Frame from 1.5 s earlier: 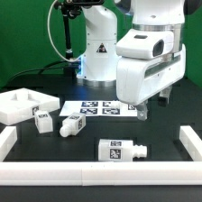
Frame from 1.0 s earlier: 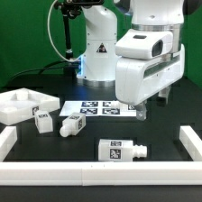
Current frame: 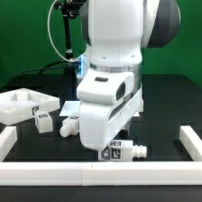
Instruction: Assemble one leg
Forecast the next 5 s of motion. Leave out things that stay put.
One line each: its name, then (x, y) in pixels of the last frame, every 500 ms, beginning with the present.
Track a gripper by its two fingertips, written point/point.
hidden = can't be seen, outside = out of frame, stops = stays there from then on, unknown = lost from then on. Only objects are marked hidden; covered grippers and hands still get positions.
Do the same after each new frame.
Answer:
white table leg: (122, 151) (132, 136) (142, 122) (152, 117) (160, 117) stops
gripper: (109, 156)/(121, 140) (111, 153)/(117, 146) (126, 124)/(132, 119) (135, 119)/(141, 115) (151, 119)/(157, 115) (139, 113)/(149, 106) (88, 82)/(105, 73) (87, 82)/(104, 74) (45, 81)/(64, 73) (45, 83)/(64, 77) (30, 99)/(49, 92)

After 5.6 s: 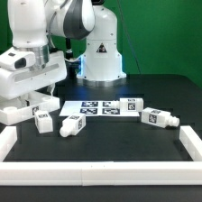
white square tabletop: (19, 105) (12, 107) (21, 94) (38, 89) (55, 98) (69, 102) (89, 112) (110, 124) (119, 131) (138, 143) (149, 147)
white table leg: (44, 121) (44, 121) (46, 122) (48, 123) stops
gripper: (26, 106)/(45, 99) (32, 104)/(39, 101) (46, 92)/(48, 92) (56, 82)/(57, 82) (69, 85)/(71, 85) (97, 95)/(98, 94) (110, 105)/(111, 105) (124, 112)/(124, 112) (140, 116)/(139, 115) (147, 129)/(146, 129) (150, 134)/(150, 132)

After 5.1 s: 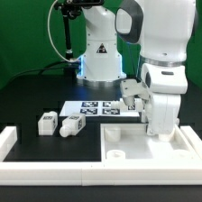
gripper: (150, 134)/(150, 132) (151, 136)/(149, 130) (153, 141)/(148, 126) (139, 119)/(136, 107) (135, 119)/(137, 107) (75, 107)/(91, 98) (70, 107)/(93, 100) (26, 105)/(58, 102) (28, 109)/(60, 106) (31, 110)/(62, 107) (26, 114)/(56, 114)

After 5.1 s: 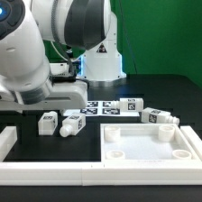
white table leg: (48, 123) (48, 123) (48, 123) (48, 123) (48, 123) (48, 123) (48, 123) (47, 122) (76, 98) (99, 79) (128, 90)
gripper: (27, 115)/(56, 114) (26, 112)/(55, 112) (25, 116)/(55, 116) (28, 119)/(57, 119) (26, 119)/(55, 118) (25, 119)/(54, 118) (28, 125)/(57, 124) (36, 125)/(49, 124) (59, 87)/(73, 87) (89, 77)/(105, 78) (123, 85)/(140, 86)

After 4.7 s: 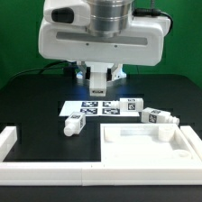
white table leg: (98, 80) (148, 97) (176, 109) (183, 116) (181, 120) (182, 128) (183, 132) (187, 135) stops
gripper: (90, 78)/(106, 79) (153, 85)/(170, 86) (165, 90)/(183, 91) (174, 95)/(192, 94) (174, 103)/(191, 103) (174, 109)/(192, 108) (175, 114)/(192, 113) (179, 120)/(196, 119) (177, 120)/(198, 119) (161, 119)/(200, 120) (176, 125)/outside

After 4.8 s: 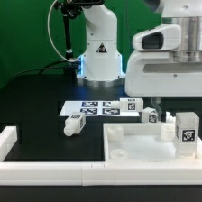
gripper: (165, 122)/outside (176, 125)/outside (181, 124)/outside (183, 123)/outside (181, 123)/(194, 127) (174, 123)/(200, 128) (169, 127)/outside (168, 129)/outside (178, 128)/(197, 129) (183, 127)/(193, 131) (182, 124)/(196, 133)

